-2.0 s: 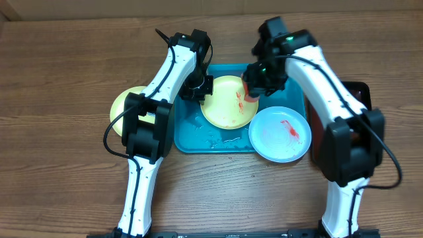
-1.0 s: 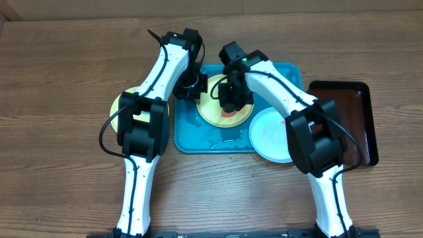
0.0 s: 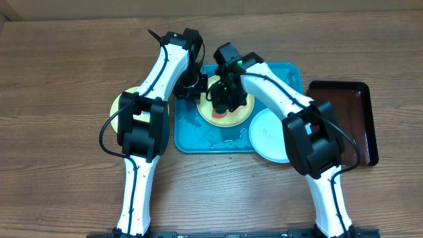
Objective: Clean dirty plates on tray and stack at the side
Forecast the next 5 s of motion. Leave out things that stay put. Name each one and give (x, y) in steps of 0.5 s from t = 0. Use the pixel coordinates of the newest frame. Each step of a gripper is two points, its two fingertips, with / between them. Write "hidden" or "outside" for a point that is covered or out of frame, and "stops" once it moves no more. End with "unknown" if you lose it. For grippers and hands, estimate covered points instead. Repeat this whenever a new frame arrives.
yellow plate: (226, 100) (225, 100) (225, 99) (225, 100) (225, 100) (225, 100) (225, 100) (224, 101) (225, 100) (225, 100) (221, 91)
red sponge: (219, 108) (234, 109) (233, 96) (226, 97) (237, 100) (242, 99) (235, 102) (234, 104) (233, 96) (231, 104) (247, 80)
robot's right gripper: (221, 106)/(221, 106) (238, 114)/(238, 114) (236, 94)/(236, 94) (223, 99)/(223, 99) (246, 102)/(246, 102) (245, 93)/(245, 93) (231, 106)/(231, 106) (245, 101)/(245, 101) (223, 98)/(223, 98) (231, 105)/(231, 105) (246, 93)/(246, 93)

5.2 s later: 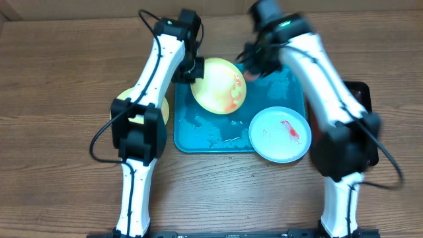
yellow plate: (218, 86) (195, 73) (188, 66) (193, 63) (198, 60) (203, 61) (200, 77) (164, 78) (135, 94) (142, 109) (139, 113)
red sponge: (250, 68) (299, 44) (299, 43) (300, 44) stops
robot's left gripper: (191, 81)/(191, 81) (167, 68)/(168, 68) (171, 67)/(171, 67) (175, 62)/(175, 62) (187, 55)/(187, 55) (189, 59)/(189, 59) (179, 75)/(179, 75) (126, 77)/(126, 77) (105, 101)/(105, 101) (113, 119)/(114, 119) (105, 127)/(119, 121)
robot's right gripper: (257, 65)/(257, 65) (300, 49)/(300, 49) (300, 48)/(300, 48) (302, 49)/(302, 49) stops

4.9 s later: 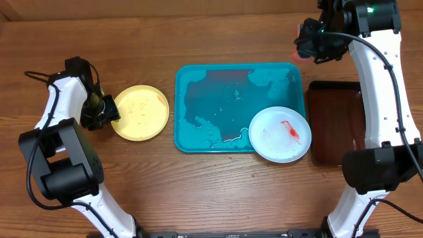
light blue plate: (280, 134) (280, 134) (280, 134) (280, 134) (282, 137) (265, 123) (244, 111) (235, 108) (239, 108) (243, 108) (239, 105)
red sponge: (301, 46) (301, 46) (301, 47) (301, 49) (301, 49) (301, 50) (285, 61) (264, 74) (266, 73) (268, 73) (256, 95)
robot's left gripper: (104, 127)/(118, 121) (138, 96)/(153, 92) (232, 101)/(251, 101) (243, 127)/(259, 126) (252, 139)/(256, 139) (240, 125)/(240, 125) (216, 111)/(216, 111) (199, 112)/(211, 110) (203, 120)/(215, 117) (215, 117)/(216, 116) (213, 113)/(213, 113)
robot's right gripper: (303, 50)/(303, 50) (303, 50)/(303, 50) (303, 51)/(303, 51) (303, 54)/(303, 54) (303, 55)/(304, 55) (303, 55)/(304, 55) (284, 64)/(285, 64) (265, 74)/(266, 74) (269, 72)/(270, 72) (269, 75)/(269, 75) (258, 95)/(258, 96)

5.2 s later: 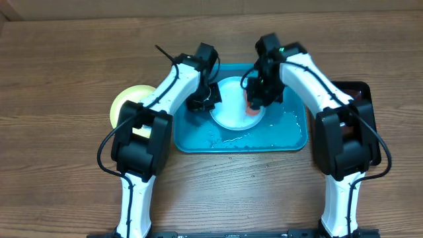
red sponge: (252, 103) (247, 106) (235, 107) (233, 106) (231, 104) (246, 115) (241, 104) (240, 118) (248, 109) (234, 114) (243, 115)
robot's right gripper: (254, 106)/(254, 106) (245, 107)/(245, 107) (237, 108)/(237, 108) (261, 102)/(261, 102) (233, 105)/(233, 105) (250, 116)/(250, 116) (239, 104)/(239, 104) (245, 124)/(245, 124) (248, 102)/(249, 102) (230, 120)/(230, 120) (258, 108)/(258, 108)

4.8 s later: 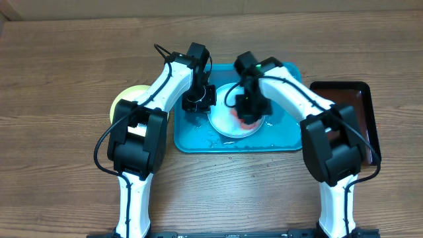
light blue plate: (236, 110) (236, 110) (235, 110) (228, 107) (214, 95) (201, 91) (183, 82) (177, 73) (196, 70) (200, 50) (199, 36)
red sponge: (245, 118) (241, 109) (252, 93) (274, 76) (282, 75) stops
robot's left gripper: (209, 112)/(209, 112) (209, 112)/(209, 112) (209, 111)/(209, 111) (202, 112)/(202, 112) (185, 93)/(185, 93) (170, 91)/(171, 91) (150, 82)/(150, 82) (141, 75)/(141, 75) (163, 69)/(163, 69) (175, 57)/(175, 57) (176, 50)/(176, 50)
robot's right gripper: (249, 119)/(249, 119) (247, 101)/(247, 101) (251, 96)/(251, 96) (284, 79)/(284, 79) stops

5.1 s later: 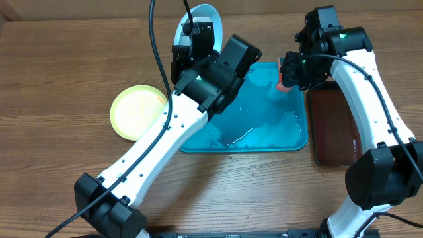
light blue plate: (199, 34) (200, 36) (201, 37) (202, 38) (183, 66) (164, 94) (151, 110) (147, 110) (140, 112) stops
robot's left gripper: (174, 49)/(174, 49) (174, 45)/(174, 45) (174, 45)/(174, 45) (182, 56)/(182, 56) (143, 83)/(143, 83) (114, 107)/(114, 107) (124, 119)/(124, 119) (118, 118)/(118, 118) (110, 120)/(110, 120) (109, 119)/(110, 118) (102, 118)/(115, 112)

